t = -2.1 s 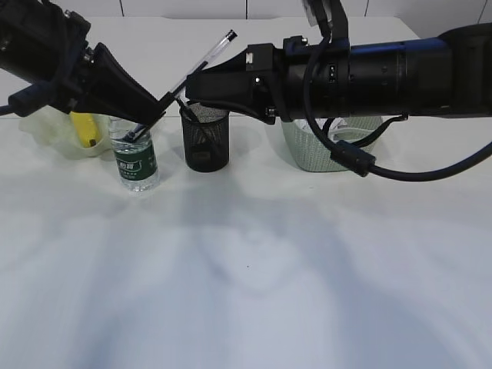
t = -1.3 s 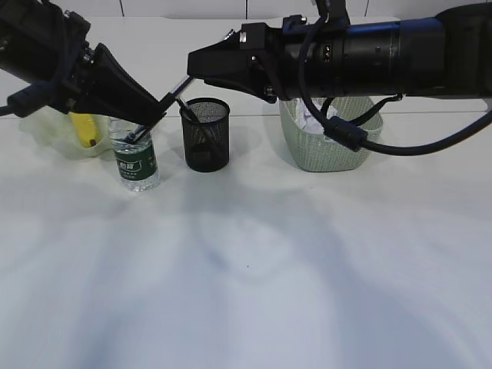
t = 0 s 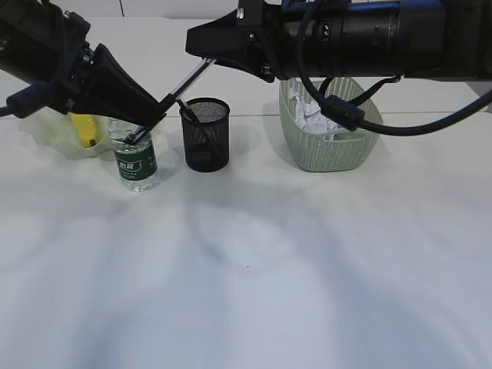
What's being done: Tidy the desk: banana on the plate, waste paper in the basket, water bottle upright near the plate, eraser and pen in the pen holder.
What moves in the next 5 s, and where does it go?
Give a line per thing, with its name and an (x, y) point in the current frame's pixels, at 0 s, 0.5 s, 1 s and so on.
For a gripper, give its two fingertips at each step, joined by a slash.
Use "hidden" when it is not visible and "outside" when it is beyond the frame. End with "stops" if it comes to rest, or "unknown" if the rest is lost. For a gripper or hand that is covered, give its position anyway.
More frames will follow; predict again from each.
clear pen with black grip: (180, 88) (180, 85) (181, 81) (181, 81) (181, 81) (182, 81) (191, 80) (231, 69) (263, 37) (277, 18) (279, 9)
robot's left gripper: (160, 117)/(161, 118) (164, 111)/(164, 112) (168, 104)/(168, 106) (168, 103)/(168, 105) (168, 103)/(168, 105) (167, 102)/(168, 106) (171, 90)/(175, 98) (170, 83)/(176, 90) (145, 106)/(148, 115) (156, 134)/(160, 141) (215, 170)/(221, 186)
robot's right gripper: (184, 41)/(197, 49) (185, 41)/(197, 49) (185, 41)/(197, 49) (189, 43)/(193, 46) (189, 43)/(192, 45) (190, 43)/(192, 45) (196, 44)/(199, 46) (250, 18)/(252, 19) outside outside outside

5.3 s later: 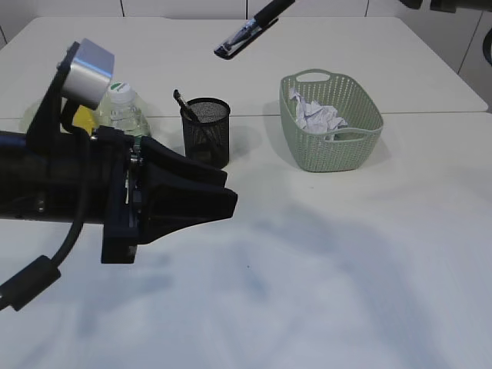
robot's left gripper: (229, 188)/(236, 206) (222, 167)/(234, 189) (245, 114)/(255, 135) (250, 112)/(261, 131) (207, 131)/(224, 150) (167, 183)/(178, 207) (131, 158)/(148, 176) (142, 131)/(158, 150) (68, 144)/(86, 162) (155, 138)/(175, 150) (180, 108)/(201, 117)

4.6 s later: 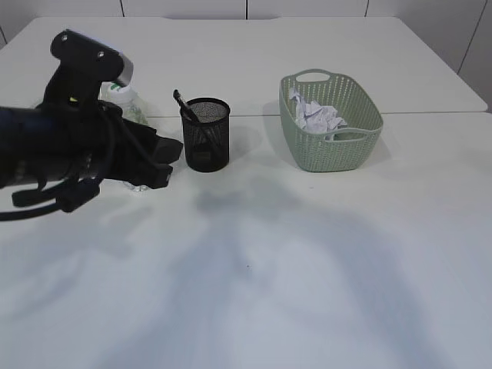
robot's left gripper: (160, 141)/(181, 153) (181, 93)/(202, 102) (188, 61)/(207, 66) (221, 47)/(237, 39) (210, 15)/outside outside outside outside outside outside outside

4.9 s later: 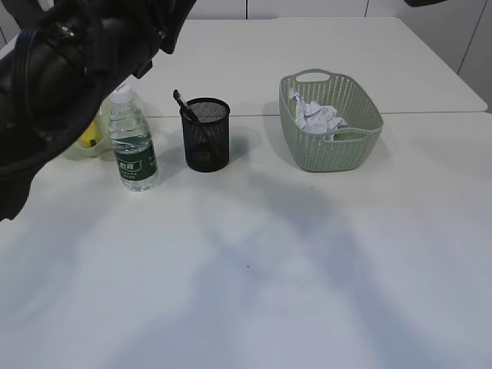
clear pen with black grip: hidden hidden hidden hidden hidden hidden hidden hidden hidden (183, 4) (175, 26)
robot's left gripper: outside outside outside outside outside outside outside outside outside outside (166, 32)/(169, 30)

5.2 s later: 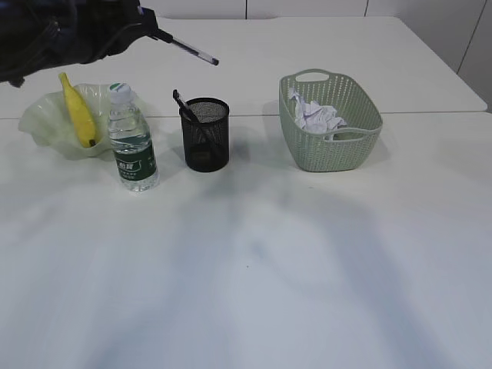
clear pen with black grip: (171, 39) (159, 39) (185, 73) (190, 92) (200, 117) (204, 123) (203, 124) (203, 124) (213, 122) stops
robot's left gripper: (155, 23)/(158, 22) (150, 21)/(154, 21) (184, 58)/(187, 59) (189, 76)/(192, 76) (198, 96)/(201, 97) (204, 98)/(209, 99) (198, 94)/(217, 100) (193, 67)/(217, 75) (165, 22)/(192, 31) (122, 37)/(148, 41) (117, 91)/(143, 96)
robot's right gripper: outside outside outside outside outside outside outside outside outside outside (364, 75)/(404, 78)

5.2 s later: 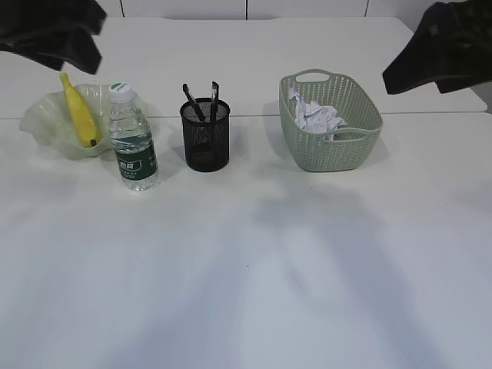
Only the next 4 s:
robot's left gripper: (70, 61)/(97, 65) outside outside stops
robot's right gripper: (391, 87)/(435, 86) (400, 99)/(444, 97) (443, 86)/outside outside outside stops

